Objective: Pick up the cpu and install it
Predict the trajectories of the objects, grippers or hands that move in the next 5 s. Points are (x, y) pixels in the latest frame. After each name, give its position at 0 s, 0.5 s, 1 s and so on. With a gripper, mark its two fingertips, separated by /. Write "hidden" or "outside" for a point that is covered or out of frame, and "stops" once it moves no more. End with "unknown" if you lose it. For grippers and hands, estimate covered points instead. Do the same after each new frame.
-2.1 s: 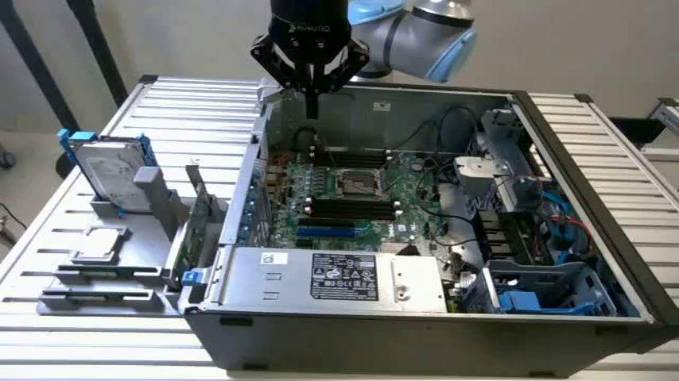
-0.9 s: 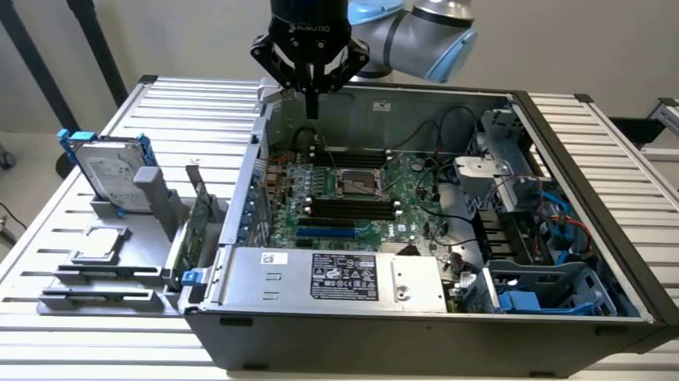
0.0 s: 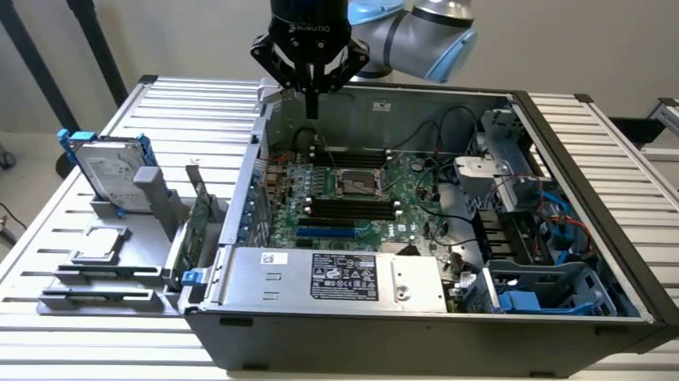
gripper: (313, 115)/(312, 115) (299, 115)/(299, 115) (281, 114)/(281, 114) (263, 113)/(263, 113) (245, 113)/(245, 113) (227, 112)/(227, 112) (209, 112)/(208, 112) (191, 112)/(190, 112) (173, 112)/(173, 112) (155, 113)/(155, 113) (138, 115)/(137, 115)

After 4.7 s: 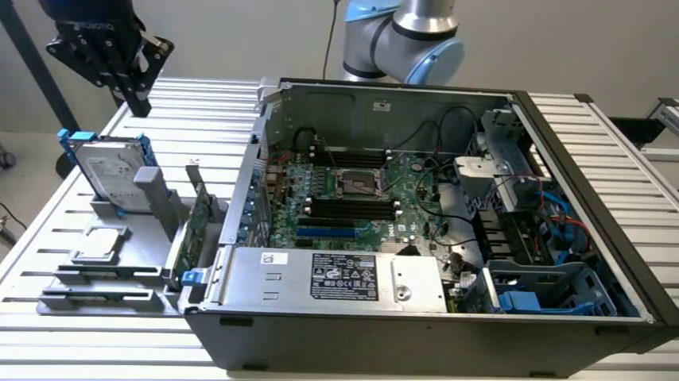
gripper: (148, 114)/(148, 114) (131, 116)/(131, 116) (114, 117)/(113, 117) (97, 119)/(96, 119) (79, 120)/(79, 120) (69, 120)/(68, 120) (69, 120)/(68, 120) (69, 120)/(68, 120) (68, 121)/(67, 121) (65, 125)/(65, 125) (65, 130)/(58, 130)

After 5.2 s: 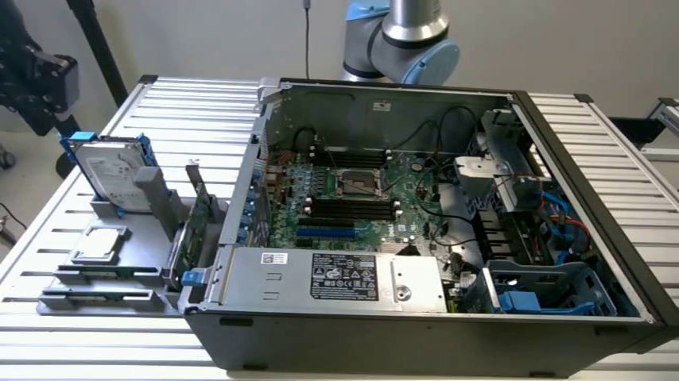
gripper: (70, 133)/(53, 132) (78, 139)/(48, 138) (85, 146)/(42, 143) (87, 154)/(40, 151) (87, 161)/(38, 159) (89, 165)/(40, 164) (92, 169)/(42, 170) (95, 174)/(45, 175) (97, 178)/(48, 180) (99, 183)/(51, 185) (102, 187)/(54, 190)

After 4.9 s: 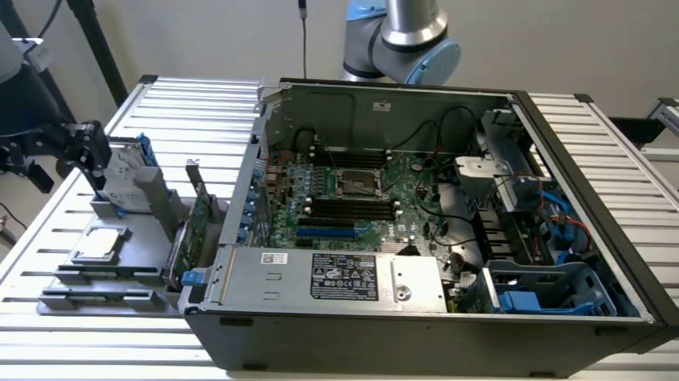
gripper: (101, 186)/(53, 189) (104, 191)/(56, 194) (107, 195)/(60, 199) (109, 200)/(63, 203) (108, 207)/(63, 209) (106, 215)/(61, 217) (106, 223)/(62, 225) (108, 228)/(64, 229) (110, 231)/(67, 231) stops

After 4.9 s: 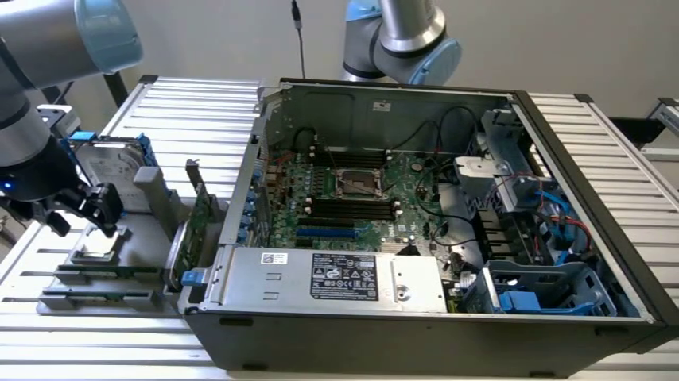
gripper: (112, 235)/(69, 234) (113, 236)/(70, 235) (113, 237)/(71, 236) (114, 239)/(72, 238) (115, 240)/(73, 239) (117, 242)/(75, 241) stops

